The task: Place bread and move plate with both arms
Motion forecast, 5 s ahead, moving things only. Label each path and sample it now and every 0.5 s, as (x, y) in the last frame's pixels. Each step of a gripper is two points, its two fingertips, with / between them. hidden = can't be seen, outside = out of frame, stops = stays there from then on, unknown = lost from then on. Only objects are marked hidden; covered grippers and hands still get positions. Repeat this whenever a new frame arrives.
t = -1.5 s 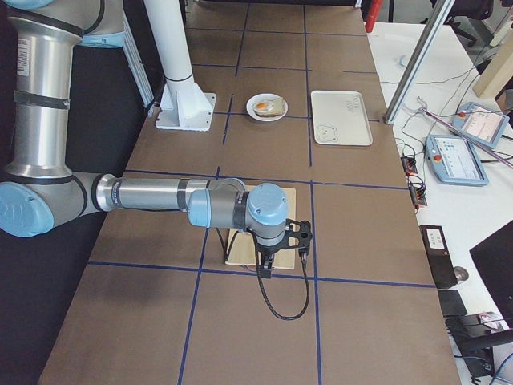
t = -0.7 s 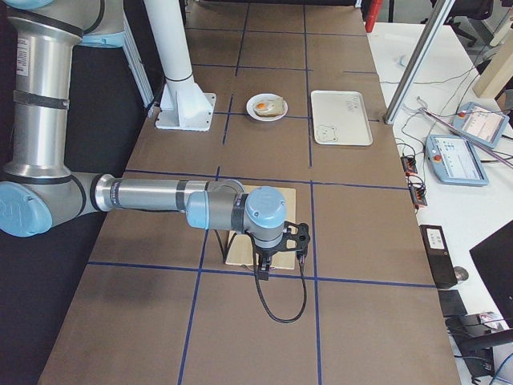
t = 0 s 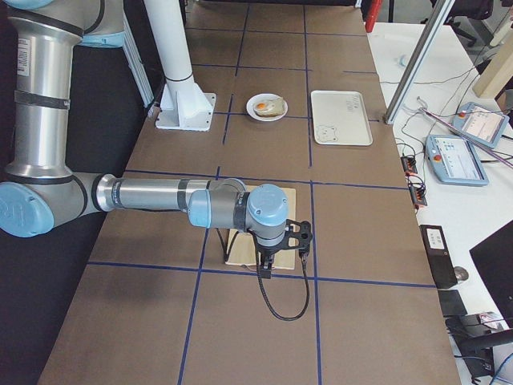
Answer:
robot's right gripper: (270, 241)/(267, 271) (275, 238)/(273, 267) (283, 232)/(282, 261) (275, 230)/(272, 257) (269, 223)/(264, 247) (265, 218)/(262, 241) (268, 218)/(265, 240) (265, 223)/(263, 245) (264, 227)/(261, 247) (263, 233)/(261, 243) (262, 235)/(262, 238)

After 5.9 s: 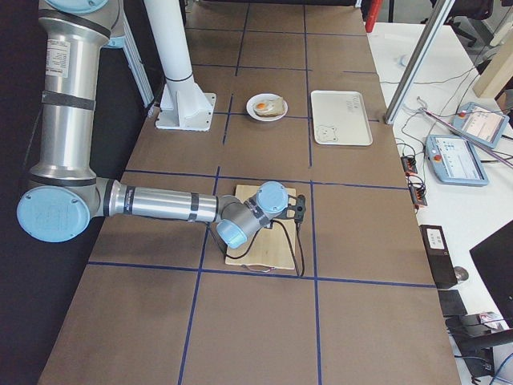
plain bread slice: hidden hidden hidden (301, 111) (283, 107) (270, 104) (270, 104) (269, 105) (269, 105) (269, 105) hidden
robot's left gripper: outside outside outside outside outside outside outside outside outside (292, 0)/(290, 6) (293, 23)/(294, 25)
robot's right gripper: (270, 212)/(270, 214) (295, 172)/(295, 173) (306, 125)/(306, 126) (287, 101)/(287, 102) (271, 99)/(271, 100) (266, 101)/(266, 102) (265, 105)/(265, 105) (266, 103)/(266, 111) (273, 98)/(274, 116) (286, 103)/(286, 121) (285, 112)/(289, 128)

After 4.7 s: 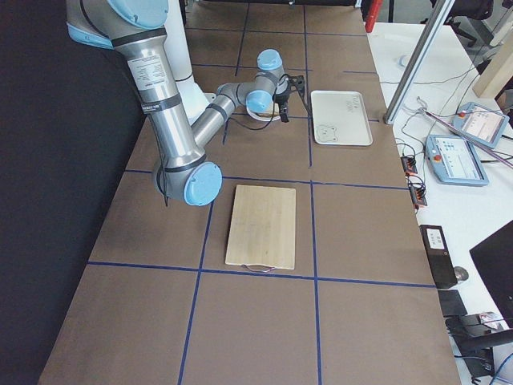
robot's left gripper: (293, 9)/(292, 13) (294, 31)/(295, 33) (288, 54)/(291, 54) (275, 76)/(277, 75) (271, 89)/(273, 88) (270, 93)/(272, 92) (267, 97)/(269, 96) stops
robot's right gripper: (285, 106)/(287, 122) (286, 120)/(290, 136) (286, 143)/(291, 160) (284, 152)/(290, 171) stops

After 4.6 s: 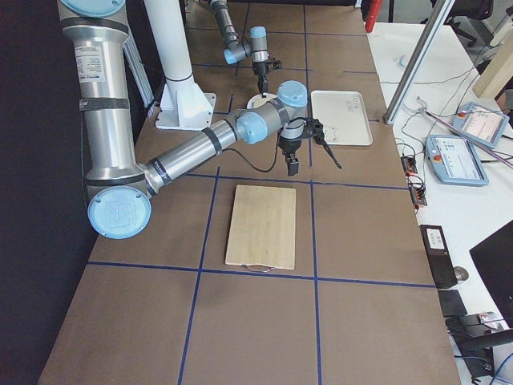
plain bread slice: (269, 105) (273, 101) (278, 96) (316, 92) (330, 98) (343, 105) stops
white plate with egg toast: (267, 107) (271, 103) (277, 99) (313, 96) (327, 102) (340, 108) stops
robot's left gripper: (264, 102)/(265, 101) (267, 98)/(267, 97) (279, 91)/(280, 91) (303, 90)/(303, 90) (325, 97)/(325, 96) (330, 105)/(331, 104) (325, 103)/(333, 101) (319, 74)/(331, 75) (315, 45)/(322, 51) (313, 22)/(316, 29) (307, 4)/(307, 11)
robot's right gripper: (285, 155)/(291, 174) (286, 155)/(291, 174) (289, 158)/(294, 178) (290, 163)/(294, 183) (282, 183)/(289, 205) (275, 202)/(282, 226) (273, 212)/(278, 238) (272, 218)/(276, 243) (269, 230)/(271, 257) (268, 238)/(267, 267) (266, 238)/(264, 267)

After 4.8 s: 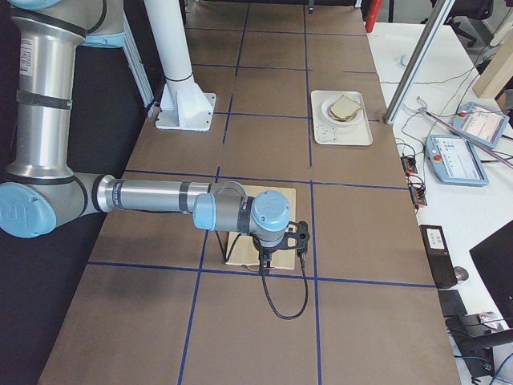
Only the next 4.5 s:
robot's left gripper: (309, 8)/(310, 16) (297, 0)/(296, 6) outside/(286, 2) outside/(286, 0) stops
robot's right gripper: (266, 238)/(264, 267) (266, 239)/(264, 267) (267, 239)/(264, 268) (267, 241)/(265, 269) (268, 243)/(265, 271) (268, 246)/(265, 275) (266, 249)/(263, 278) stops

